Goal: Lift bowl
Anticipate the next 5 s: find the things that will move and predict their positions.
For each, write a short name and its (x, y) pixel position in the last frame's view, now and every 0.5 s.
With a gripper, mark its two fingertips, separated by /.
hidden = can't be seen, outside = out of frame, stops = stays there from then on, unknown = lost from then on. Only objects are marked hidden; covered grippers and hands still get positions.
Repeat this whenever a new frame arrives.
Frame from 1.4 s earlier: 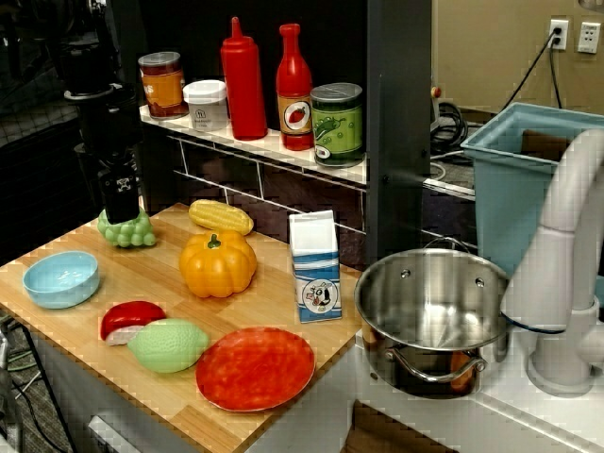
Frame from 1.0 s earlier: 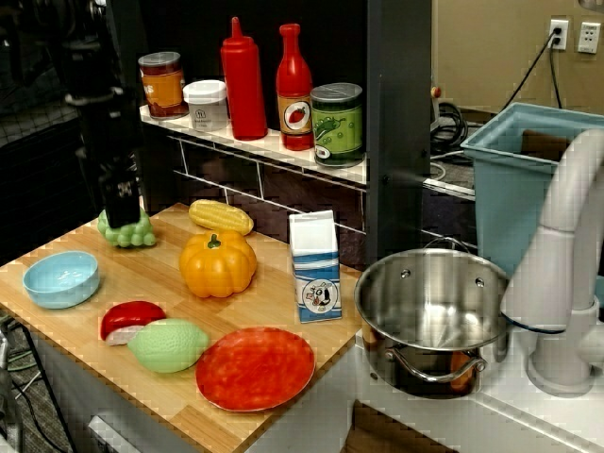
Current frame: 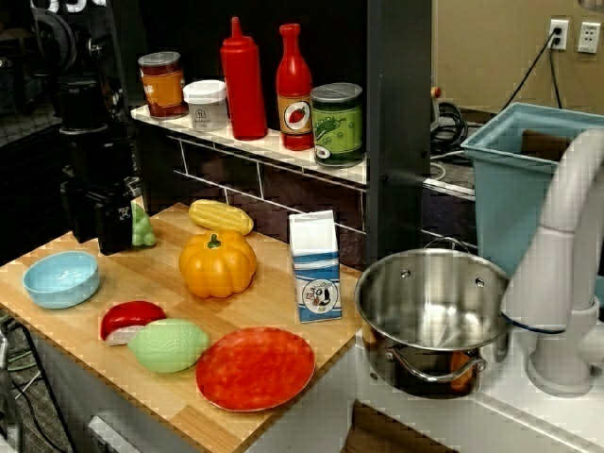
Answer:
light blue bowl: (61, 279) (61, 279) (61, 279) (61, 279) (62, 278) (56, 275) (56, 256) (67, 224) (77, 190) (80, 162) (78, 151)
black robot gripper: (84, 240)/(116, 251) (75, 258)/(107, 270) (67, 277)/(99, 289) (70, 286)/(91, 294) (76, 286)/(85, 290) (69, 281)/(78, 284) (67, 255)/(75, 258) (76, 221)/(84, 224) (83, 184)/(92, 186) (84, 153)/(93, 155) (82, 143)/(91, 144)

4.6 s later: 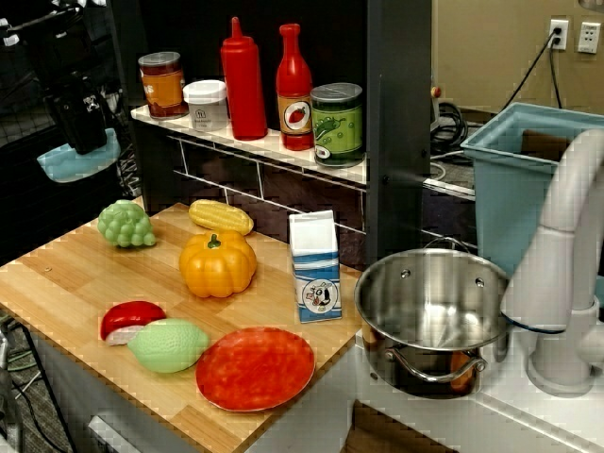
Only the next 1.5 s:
light blue bowl: (79, 157) (78, 150) (76, 143) (75, 138)
black robot gripper: (84, 148)/(92, 150) (82, 141)/(90, 143) (80, 134)/(88, 136) (78, 128)/(87, 130)

